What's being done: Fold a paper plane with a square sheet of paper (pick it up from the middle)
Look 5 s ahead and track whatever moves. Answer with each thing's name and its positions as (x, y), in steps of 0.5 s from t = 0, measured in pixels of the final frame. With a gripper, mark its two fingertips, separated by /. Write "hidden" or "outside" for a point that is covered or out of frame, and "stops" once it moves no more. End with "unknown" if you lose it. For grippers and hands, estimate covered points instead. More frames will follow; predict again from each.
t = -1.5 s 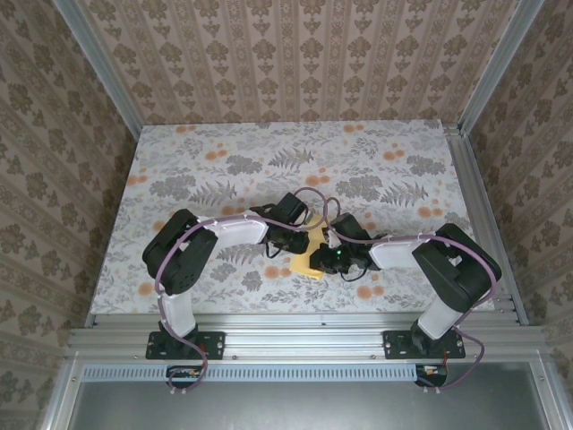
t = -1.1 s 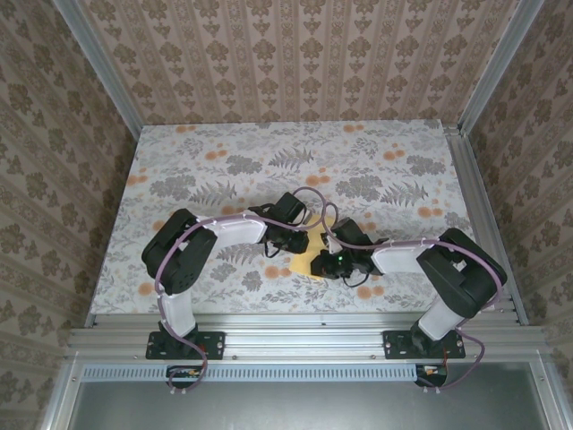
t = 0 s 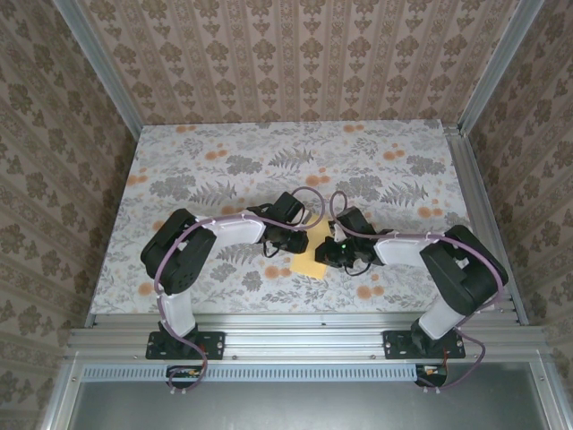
yellow folded paper: (312, 246) (311, 247) (309, 248) (307, 249) (307, 249) (307, 249) (306, 247) (305, 245) (304, 240) (299, 224) (298, 214)
robot's left gripper: (297, 247)/(301, 248) (297, 247)/(301, 248) (294, 248)/(302, 250) (285, 248)/(297, 251) (280, 258)/(294, 260) (288, 257)/(298, 258) (288, 257)/(295, 258) (288, 257)/(295, 258) (278, 245)/(292, 246) (270, 237)/(284, 234) (275, 240)/(287, 235)
robot's right gripper: (314, 259)/(316, 260) (326, 257)/(329, 258) (327, 252)/(332, 255) (322, 247)/(327, 249) (318, 250)/(327, 253) (317, 247)/(327, 250) (311, 247)/(321, 251) (306, 247)/(313, 250) (307, 245)/(308, 245) (304, 226)/(304, 226) (303, 216)/(303, 216)

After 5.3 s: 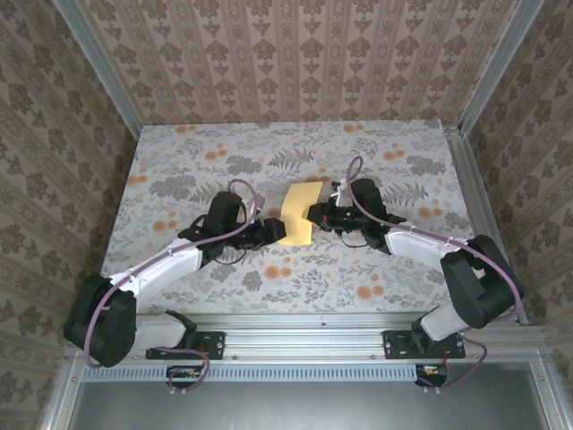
yellow folded paper: (298, 213) (297, 211) (301, 220) (304, 229) (307, 238) (312, 238) (316, 238) (319, 242) (316, 243) stops
robot's left gripper: (277, 237)/(287, 232) (280, 236)/(285, 234) (282, 236)/(282, 236) (285, 244)/(285, 244) (292, 251)/(292, 251) (293, 251)/(293, 251) (297, 254)/(297, 254) (302, 258)/(302, 258) (306, 256)/(306, 256) (313, 251)/(313, 251) (318, 249)/(318, 248)
robot's right gripper: (303, 216)/(303, 216) (303, 214)/(303, 214) (302, 215)/(302, 216) (303, 231)/(303, 231) (307, 244)/(310, 246) (314, 240)/(327, 244) (327, 239)/(340, 243) (326, 238)/(332, 240) (324, 239)/(328, 240) stops

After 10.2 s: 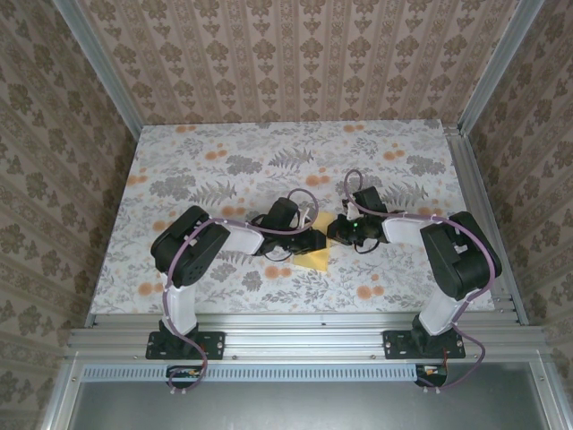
robot's left gripper: (322, 247)/(327, 246) (325, 249)/(326, 249) (325, 249)/(326, 249) (323, 247)/(324, 246) (312, 222)/(314, 222) (309, 228)/(311, 229) (308, 234)/(310, 234) (308, 235)/(310, 235) (308, 235)/(310, 235) (308, 228)/(312, 229) (309, 235)/(312, 236)

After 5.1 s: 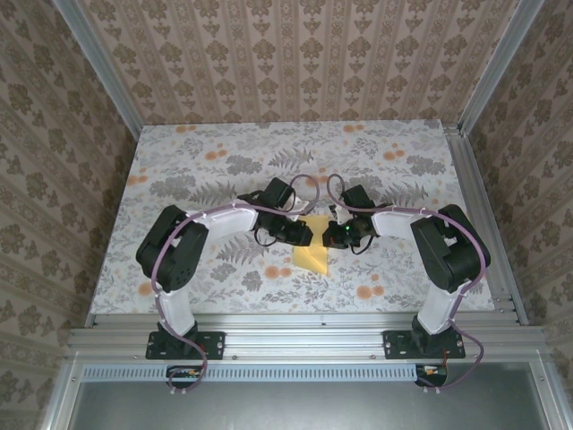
robot's right gripper: (323, 245)/(324, 245) (323, 245)/(323, 245) (322, 245)/(323, 245) (323, 246)/(323, 246) (326, 241)/(327, 241) (312, 256)/(313, 256) (313, 263)/(313, 263) (311, 267)/(312, 267) (313, 270)/(314, 270) (309, 272)/(309, 272) (311, 275)/(312, 275)

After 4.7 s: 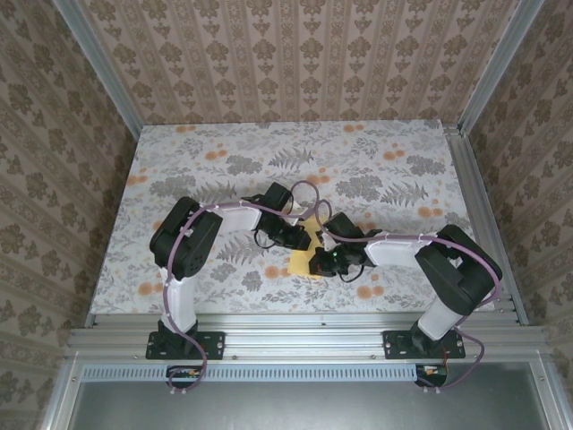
robot's left gripper: (306, 249)/(309, 250) (306, 249)/(309, 250) (306, 249)/(309, 249) (306, 249)/(308, 249) (305, 248)/(308, 248) (304, 243)/(308, 244) (305, 225)/(309, 226) (306, 260)/(311, 260) (310, 257)/(314, 257) (303, 245)/(307, 245) (299, 240)/(303, 241)

